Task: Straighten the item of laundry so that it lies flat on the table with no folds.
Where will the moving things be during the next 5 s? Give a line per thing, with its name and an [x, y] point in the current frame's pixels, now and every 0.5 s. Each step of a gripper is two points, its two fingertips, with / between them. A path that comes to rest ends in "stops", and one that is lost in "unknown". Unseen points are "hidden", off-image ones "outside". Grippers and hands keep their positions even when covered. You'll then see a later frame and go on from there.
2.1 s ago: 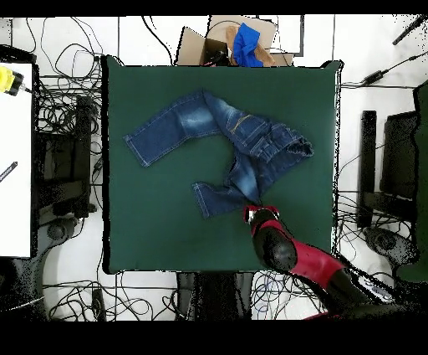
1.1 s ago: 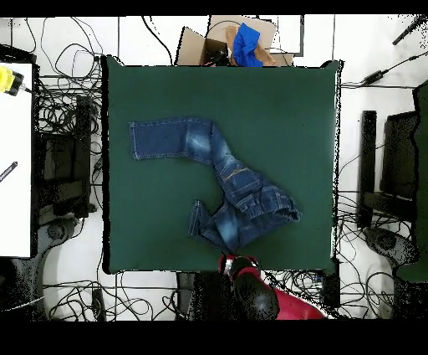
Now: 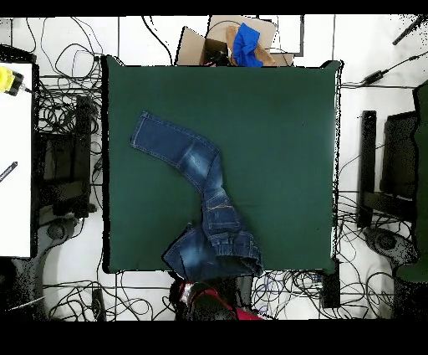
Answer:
gripper: [190, 282]/[190, 282] [186, 282]/[198, 285] [191, 281]/[203, 284] [207, 255]/[220, 257] [219, 223]/[232, 224] [223, 205]/[236, 205] [220, 198]/[232, 198] [221, 201]/[233, 200] [227, 221]/[240, 221] [228, 231]/[240, 231] [221, 232]/[233, 231]

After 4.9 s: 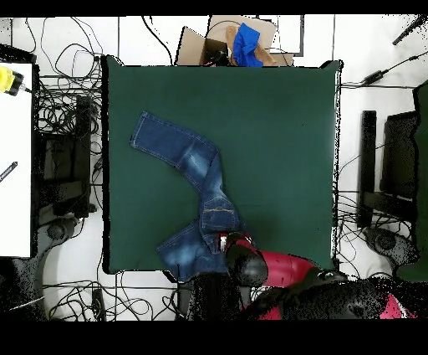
blue denim jeans: [200, 207] [200, 207] [200, 207] [201, 207] [201, 207] [201, 207] [201, 207] [201, 206] [202, 205] [206, 203] [209, 199]
gripper: [221, 232]/[233, 232] [221, 233]/[233, 232] [229, 232]/[233, 232] [230, 232]/[232, 232] [230, 232]/[232, 232] [230, 232]/[232, 231] [230, 231]/[232, 231] [231, 230]/[233, 230] [240, 220]/[242, 220] [247, 211]/[249, 211] [249, 192]/[251, 192]

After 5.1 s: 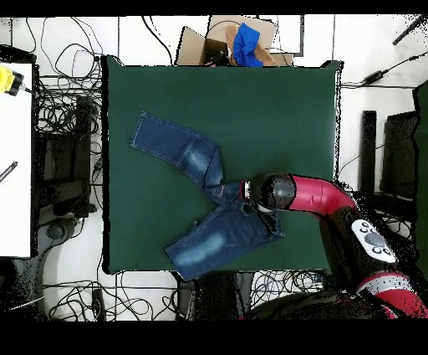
blue denim jeans: [210, 198] [212, 194] [218, 182] [229, 165] [238, 157] stops
gripper: [249, 191]/[252, 191] [251, 180]/[253, 180] [255, 167]/[257, 167] [271, 143]/[274, 143] [288, 132]/[290, 131] [286, 132]/[287, 131] [286, 132]/[288, 131] [280, 131]/[291, 126] [279, 132]/[290, 126] [267, 146]/[279, 139] [233, 161]/[246, 156]

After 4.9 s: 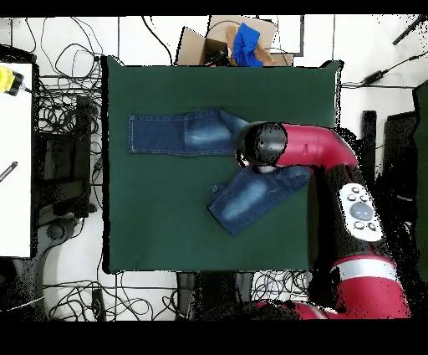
gripper: [249, 157]/[261, 151] [209, 161]/[223, 156] [212, 156]/[226, 152] [222, 156]/[235, 153] [233, 172]/[245, 170] [233, 172]/[245, 170] [233, 173]/[244, 170] [233, 172]/[245, 170] [235, 172]/[246, 169] [242, 169]/[253, 167] [250, 165]/[261, 163]

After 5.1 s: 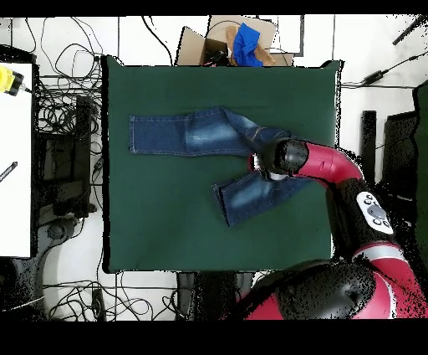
gripper: [251, 164]/[262, 163] [262, 162]/[274, 162] [283, 156]/[295, 156] [289, 144]/[303, 143] [268, 141]/[282, 139] [254, 145]/[267, 143] [254, 151]/[265, 149] [254, 151]/[265, 149] [254, 151]/[266, 148] [261, 140]/[274, 138] [255, 126]/[270, 123]

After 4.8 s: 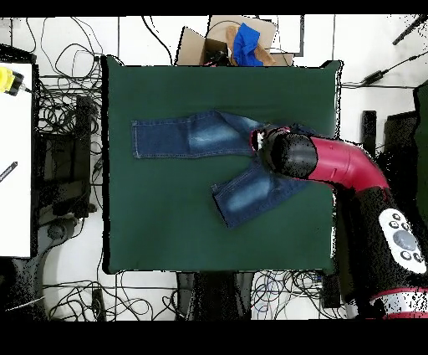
blue denim jeans: [244, 155] [244, 155] [244, 155] [247, 159] [251, 164] [251, 165] [242, 161] [235, 154] [233, 153] [228, 154] [225, 154]
gripper: [258, 131]/[272, 129] [249, 128]/[263, 125] [243, 150]/[256, 147] [265, 177]/[276, 176] [273, 189]/[284, 189] [263, 184]/[275, 184] [235, 169]/[247, 167] [226, 149]/[239, 147] [231, 145]/[244, 143] [205, 151]/[219, 149] [198, 159]/[211, 157]

